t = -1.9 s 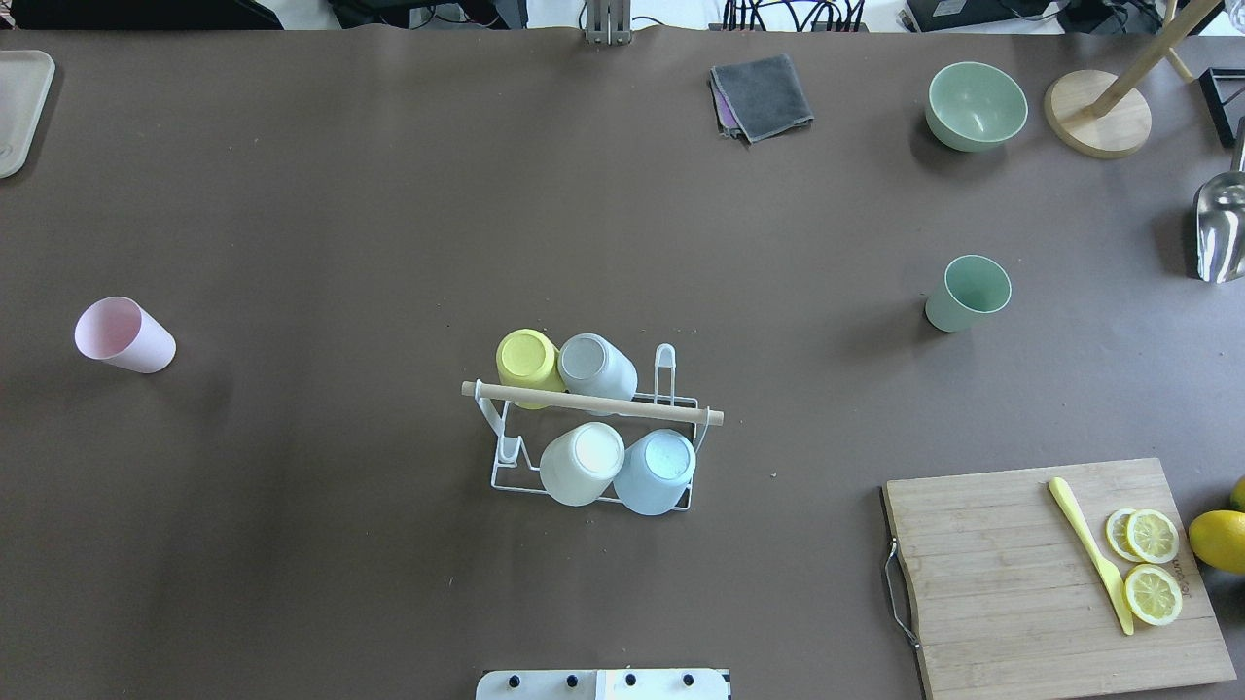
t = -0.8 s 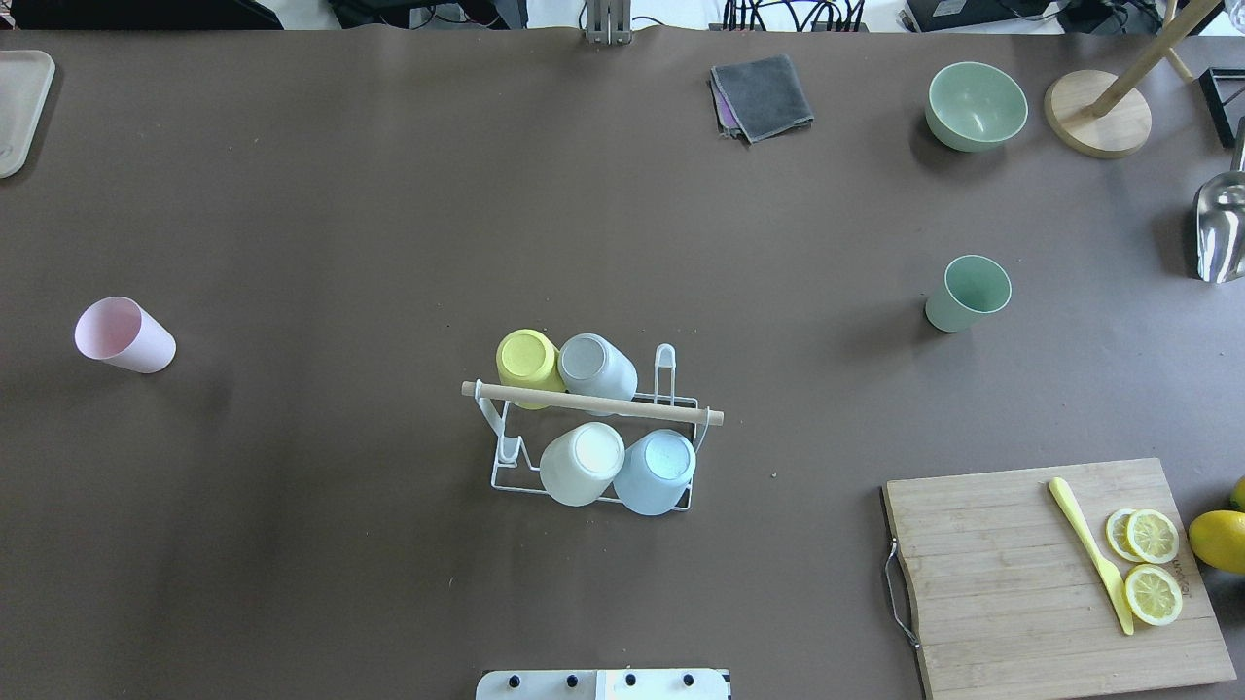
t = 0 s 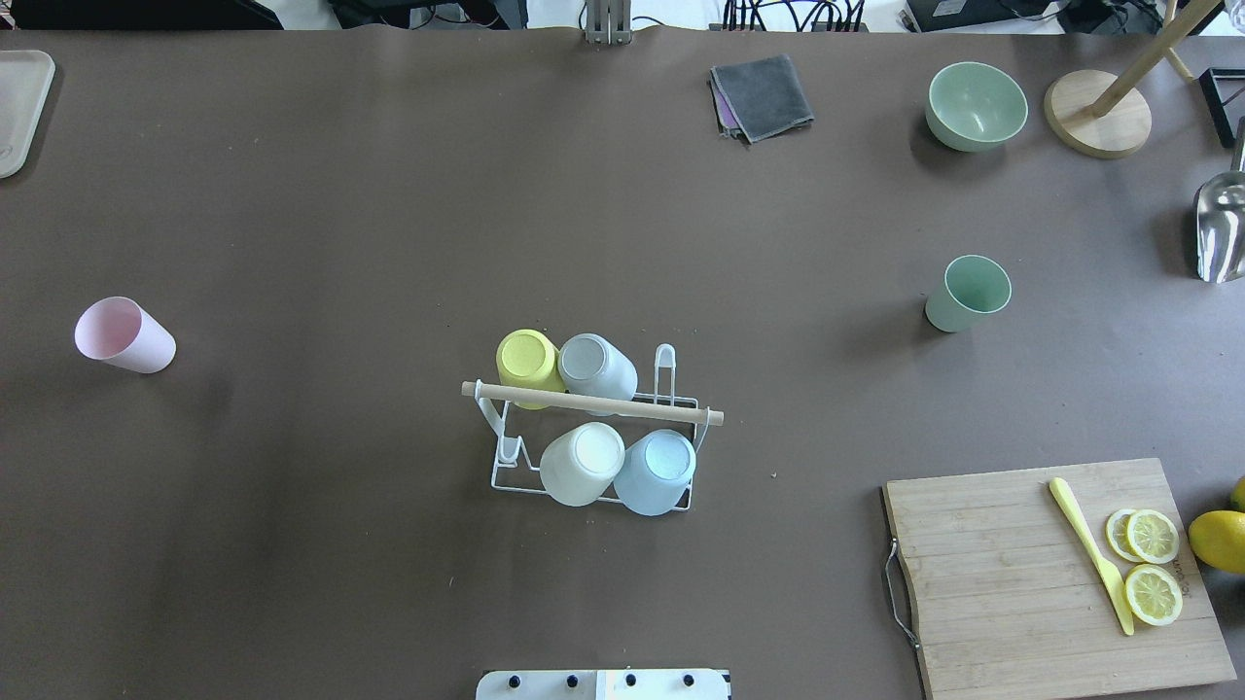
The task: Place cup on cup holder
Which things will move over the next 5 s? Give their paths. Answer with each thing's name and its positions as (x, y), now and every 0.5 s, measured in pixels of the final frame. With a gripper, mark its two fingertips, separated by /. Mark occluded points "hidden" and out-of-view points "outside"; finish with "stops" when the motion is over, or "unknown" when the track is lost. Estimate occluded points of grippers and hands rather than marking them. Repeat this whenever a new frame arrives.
green cup: (967, 294) (967, 294) (967, 294) (967, 294) (967, 294) (967, 294) (967, 294) (969, 296) (977, 299) (990, 297) (996, 303)
robot's left gripper: outside outside outside outside outside outside/(33, 215) (62, 222)/(134, 240) (95, 254)/(165, 271) (102, 274)/(170, 290) (114, 293)/(182, 303) (113, 307)/(180, 314)
robot's right gripper: outside (1202, 306)/outside (1116, 304)/(1181, 267) (1036, 274)/(1091, 231) (955, 245)/(1000, 199) (920, 280)/(954, 229) (920, 317)/(945, 263) (938, 335)/(956, 278) (959, 351)/(971, 292) (975, 353)/(983, 294) (982, 350)/(989, 297)

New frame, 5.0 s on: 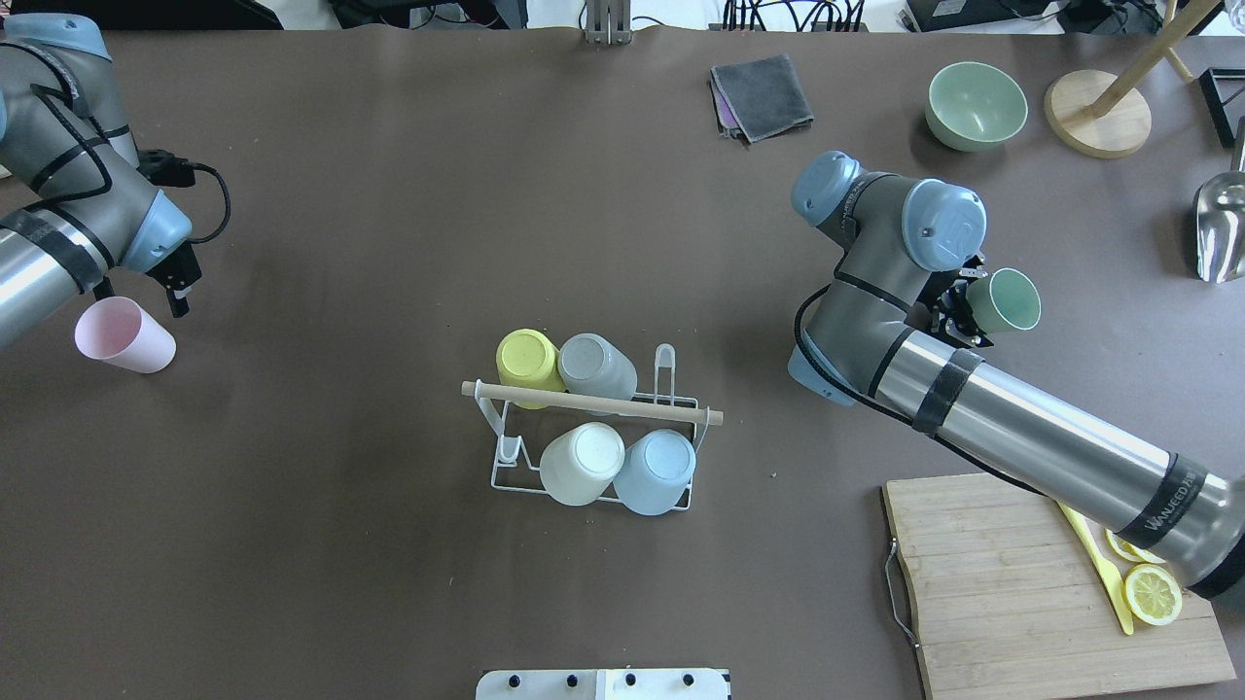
pink cup: (126, 334) (126, 334) (126, 335) (121, 337) (107, 332) (59, 297) (55, 251) (75, 217) (86, 193) hidden (190, 179)
green cup: (996, 303) (1047, 276) (1146, 229) hidden hidden (1135, 165) (1122, 175) (1084, 168) (1005, 160) (881, 167) (749, 249)
robot's left gripper: (112, 308)/(180, 315) (117, 323)/(184, 331) (113, 336)/(177, 347) (106, 339)/(167, 351) (99, 342)/(148, 351) (51, 300)/(102, 312) (42, 251)/(93, 266) (73, 223)/(125, 240) (74, 156)/(125, 186) (94, 133)/(147, 166) (183, 148)/(233, 180)
robot's right gripper: (984, 348)/(990, 298) (1029, 321)/(1032, 278) (1129, 279)/(1137, 234) (1176, 255)/(1195, 212) (1157, 202)/(1180, 158) (1097, 193)/(1121, 149) (1078, 201)/(1107, 162) (1036, 206)/(1063, 167) (940, 175)/(965, 131) (817, 182)/(844, 137) (677, 252)/(711, 207)

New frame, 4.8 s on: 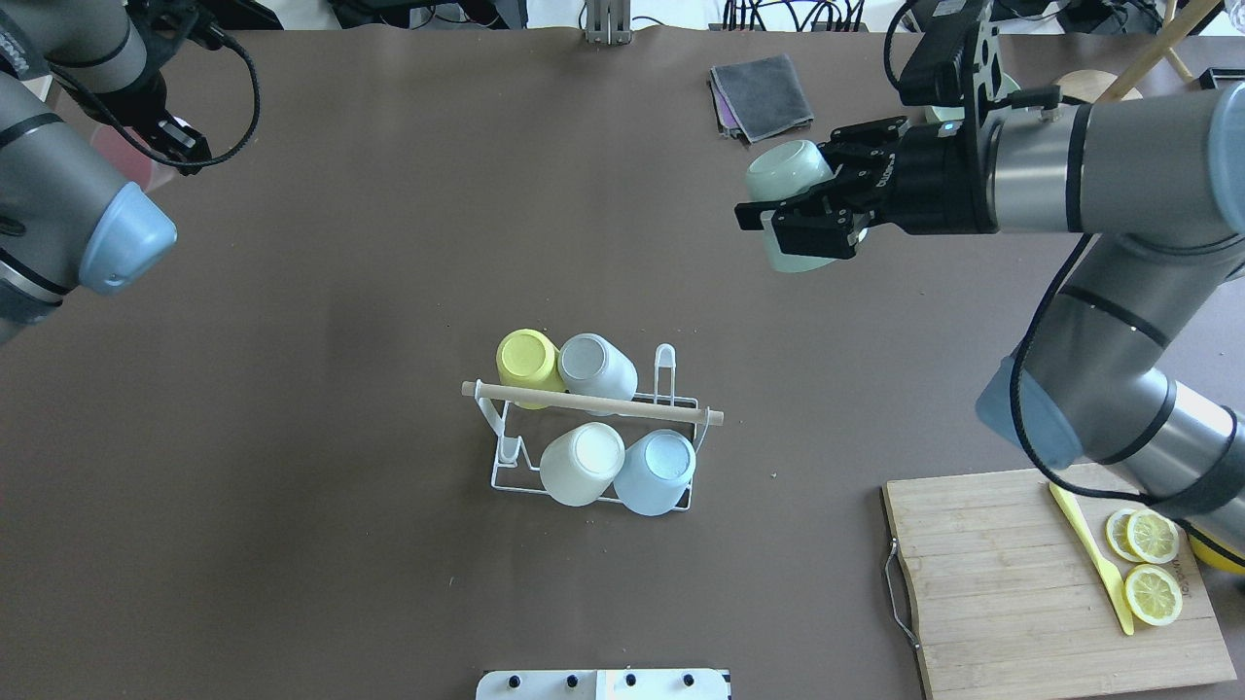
pink cup: (130, 157) (260, 206) (301, 197) (332, 183) (367, 229) (411, 296) (448, 339) (481, 362) (504, 388) (510, 416) (511, 424)
green cup: (796, 206) (692, 301) (669, 299) (654, 287) (649, 297) (650, 325) (656, 346) (664, 360) (669, 369) stops
robot's left gripper: (138, 132)/(189, 167) (249, 179)/(295, 208) (330, 187)/(373, 216) (341, 149)/(383, 184) (363, 194)/(399, 236) (417, 255)/(451, 303) (451, 314)/(491, 367) (495, 337)/(536, 388) (501, 344)/(541, 395) (510, 378)/(550, 429) (511, 394)/(552, 445)
robot's right gripper: (737, 213)/(768, 170) (629, 300)/(665, 255) (620, 315)/(656, 268) (600, 287)/(639, 243) (604, 296)/(641, 253) (596, 332)/(632, 288) (604, 352)/(639, 307) (598, 357)/(640, 303) (597, 362)/(646, 300) (600, 356)/(651, 297) (676, 311)/(732, 260)

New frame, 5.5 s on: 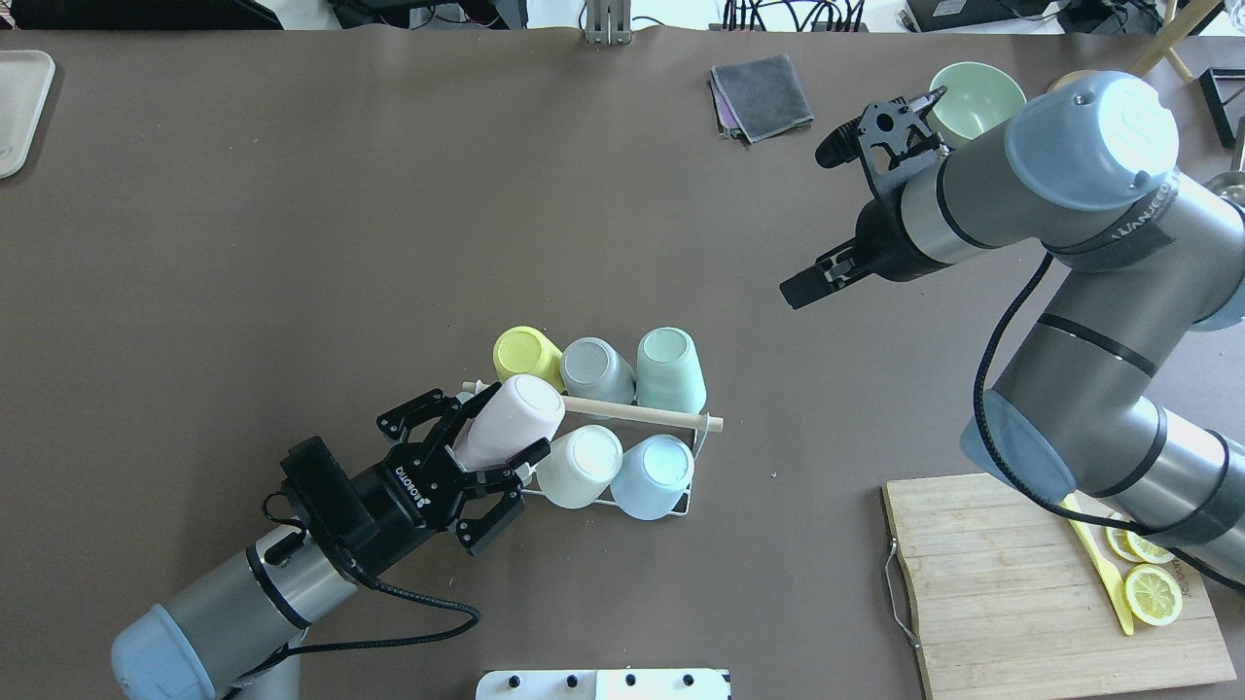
pink cup: (510, 424) (503, 407) (502, 404) (502, 410) (503, 430) (504, 450) stops
robot's left gripper: (508, 389)/(548, 439) (499, 372)/(541, 421) (498, 368)/(540, 416) (498, 373)/(539, 420) (495, 375)/(539, 426) (462, 359)/(520, 431) (435, 301)/(500, 374) (391, 228)/(454, 294) (239, 152)/(304, 204) outside/(30, 264) outside
robot's right gripper: (788, 292)/(851, 256) (962, 274)/(1034, 254) (1165, 294)/(1243, 297) outside outside outside outside outside outside outside outside

